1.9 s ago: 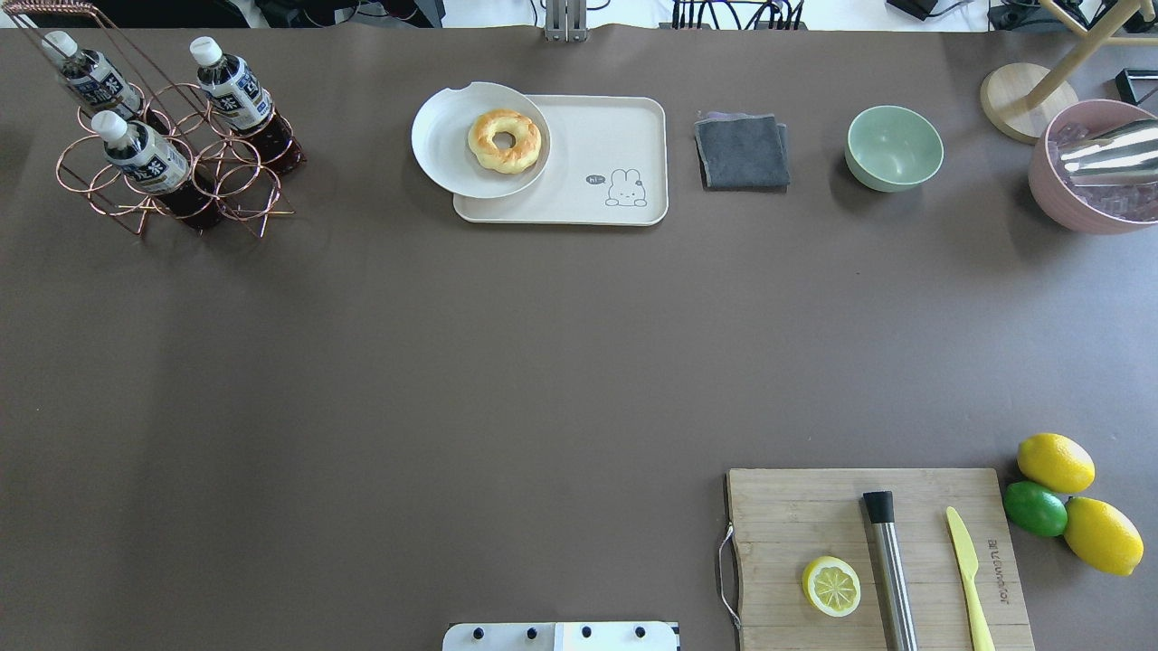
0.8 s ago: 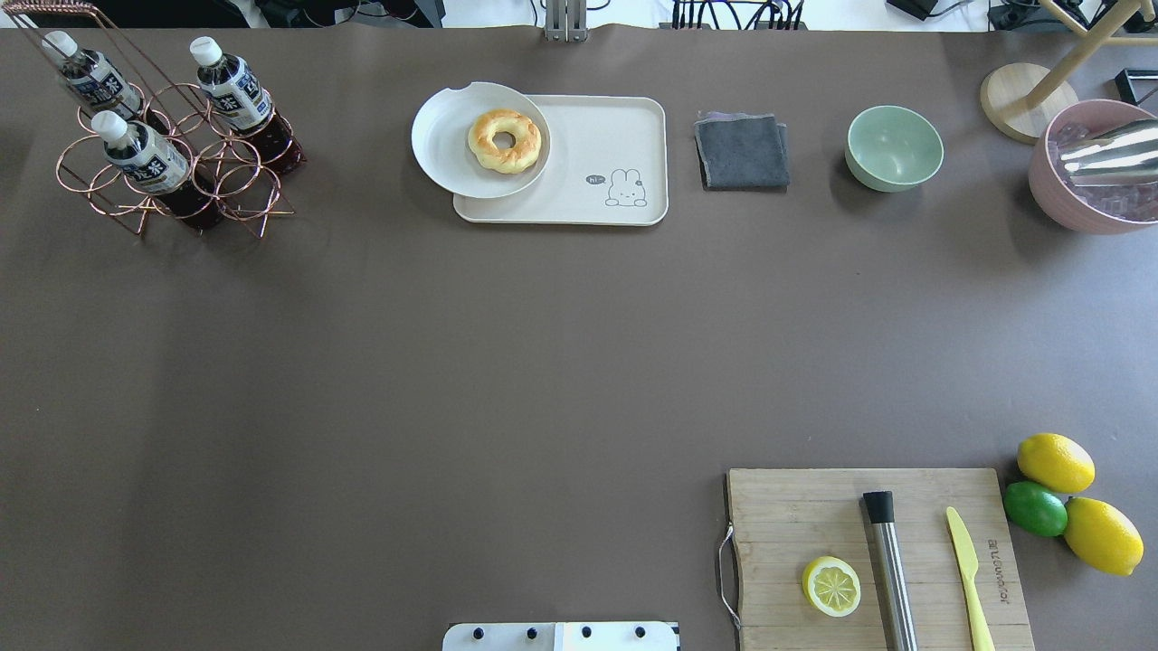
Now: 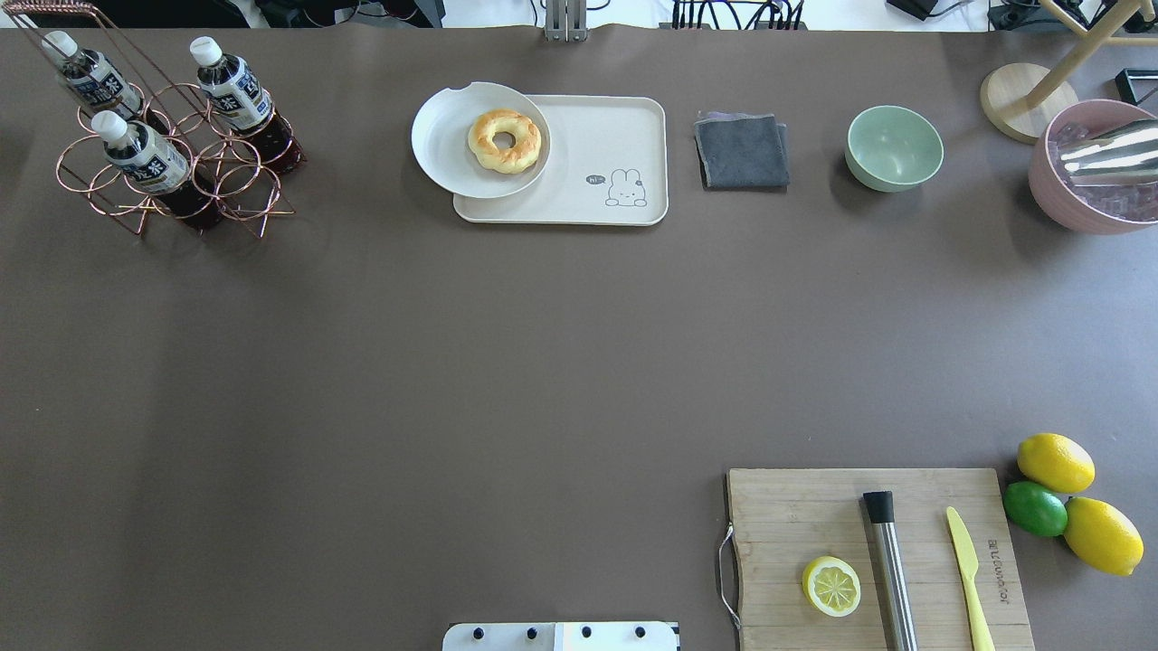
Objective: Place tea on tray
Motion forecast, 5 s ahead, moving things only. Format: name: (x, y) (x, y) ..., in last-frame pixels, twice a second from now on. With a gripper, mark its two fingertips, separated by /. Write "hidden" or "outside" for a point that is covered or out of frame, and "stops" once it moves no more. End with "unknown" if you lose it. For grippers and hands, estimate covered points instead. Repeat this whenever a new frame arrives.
robot's left gripper: outside outside outside outside outside outside (8, 125)/(76, 140) (34, 110)/(104, 119) (64, 118)/(132, 124) (71, 119)/(135, 125) (80, 121)/(143, 128)

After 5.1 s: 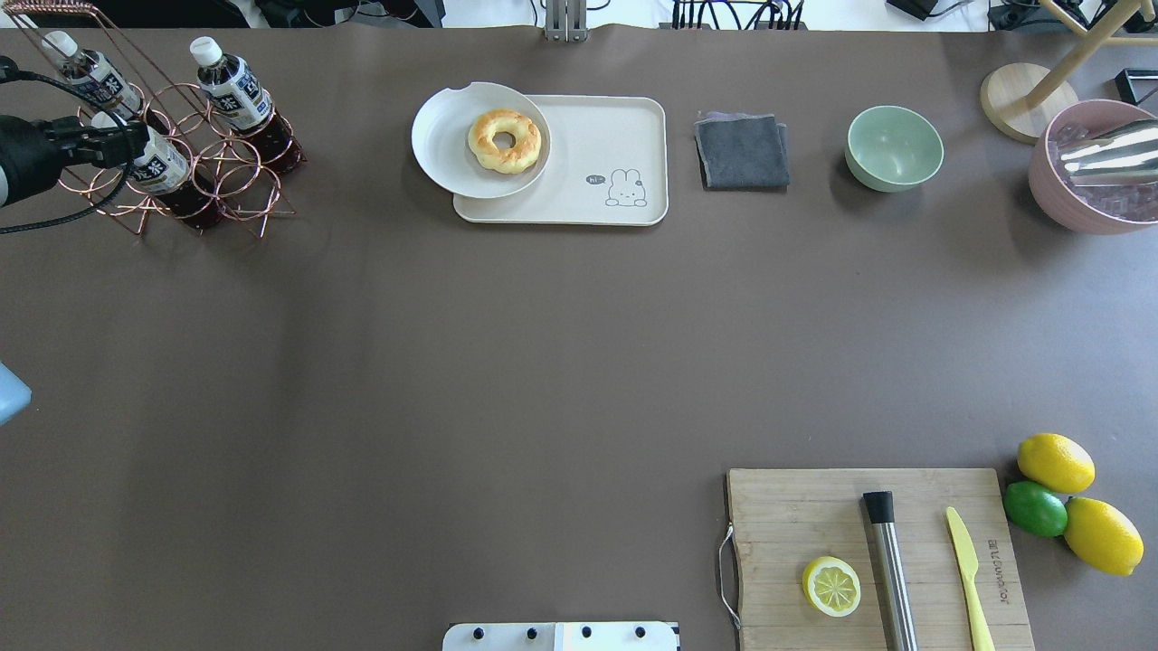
tea bottle with white cap: (159, 170) (159, 170) (137, 146) (114, 121) (92, 94) (206, 128) (425, 231) (533, 301) (551, 323) (547, 327) (542, 325)
tea bottle with white cap: (109, 92) (109, 92) (109, 104) (110, 117) (110, 127) stops
robot's left gripper: (82, 121)/(145, 128) (93, 120)/(146, 126) (110, 112)/(136, 115) (62, 66)/(90, 70) outside/(28, 6) (117, 41)/(146, 47) (396, 170)/(424, 180) (513, 244)/(540, 255) (545, 275)/(572, 287) (542, 279)/(569, 291) (536, 277)/(573, 294)

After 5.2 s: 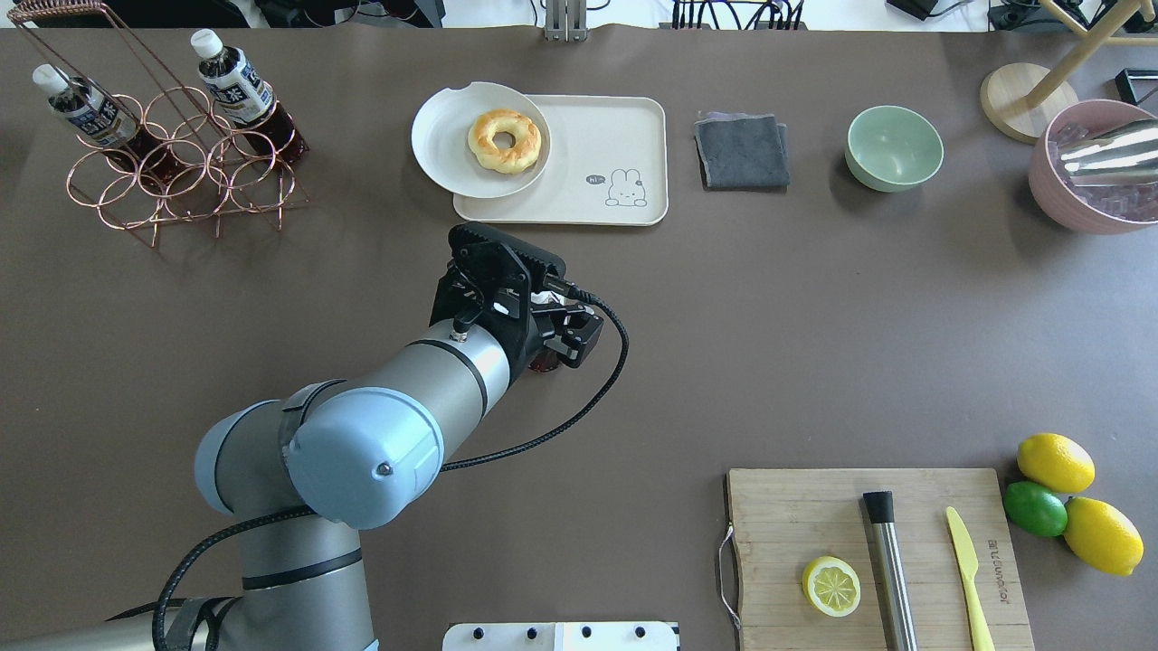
robot's left gripper: (521, 268)/(585, 297) (469, 205)/(548, 237) (248, 193)/(319, 216) outside/(40, 271) outside outside outside outside outside stops
robot's right gripper: outside outside outside outside outside outside outside outside (939, 164)/(995, 151) (637, 218)/(709, 203) (523, 269)/(606, 254)

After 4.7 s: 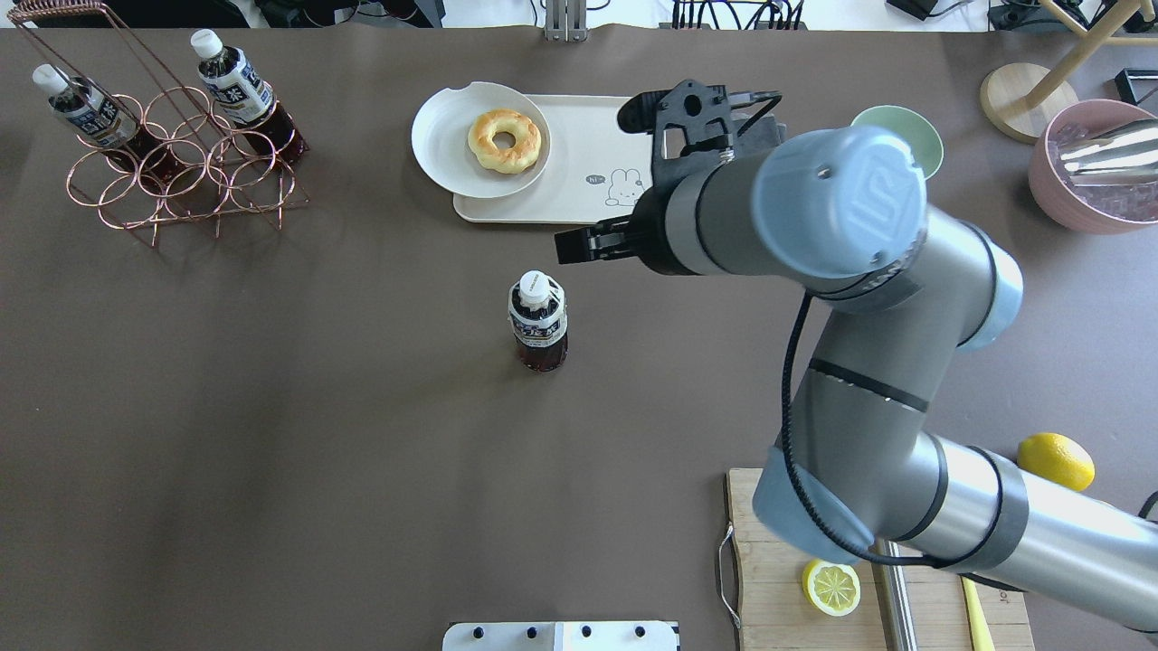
tea bottle with white cap: (539, 324) (539, 324) hidden hidden hidden hidden hidden (584, 142) (590, 117) (606, 116) (621, 114)
robot's right gripper: (573, 244)/(651, 229) (503, 274)/(586, 260) (493, 279)/(572, 265) (495, 283)/(571, 270) (504, 284)/(558, 274) (513, 269)/(542, 264) (543, 167)/(573, 163) (566, 77)/(595, 74) (580, 51)/(607, 49) (600, 50)/(626, 47) (610, 58)/(636, 55)

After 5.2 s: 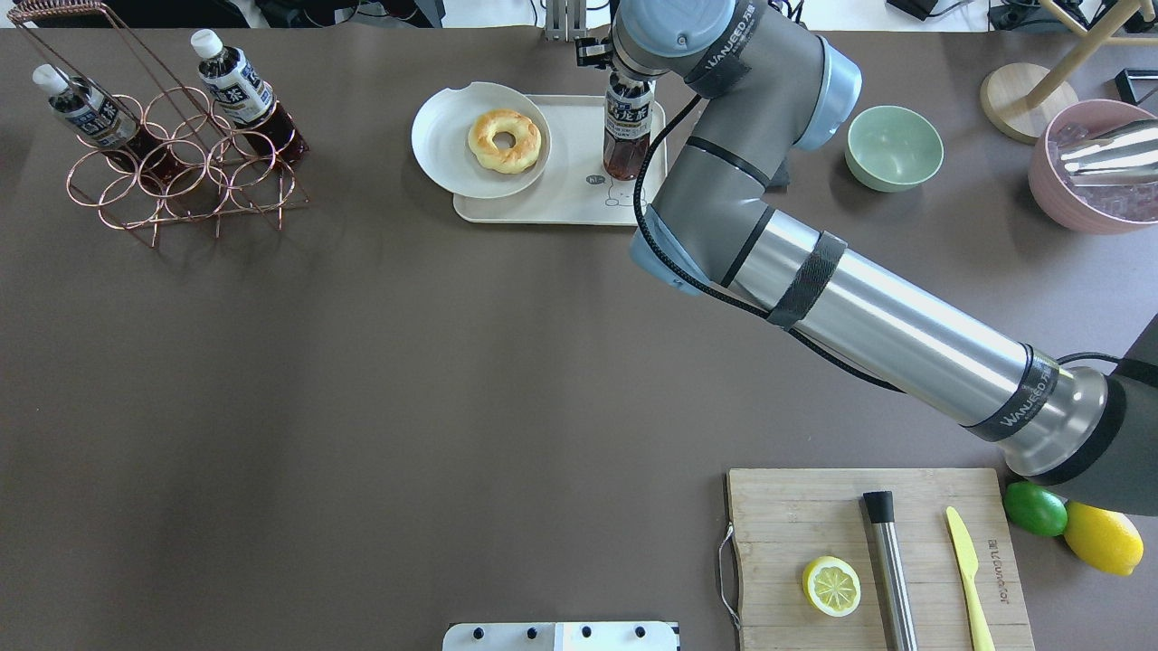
robot's right gripper: (615, 61)/(641, 59) (622, 60)/(649, 58) (611, 36)/(681, 33) (655, 9)/(729, 15) (818, 122)/(890, 130) (988, 223)/(1065, 224) outside outside outside outside outside

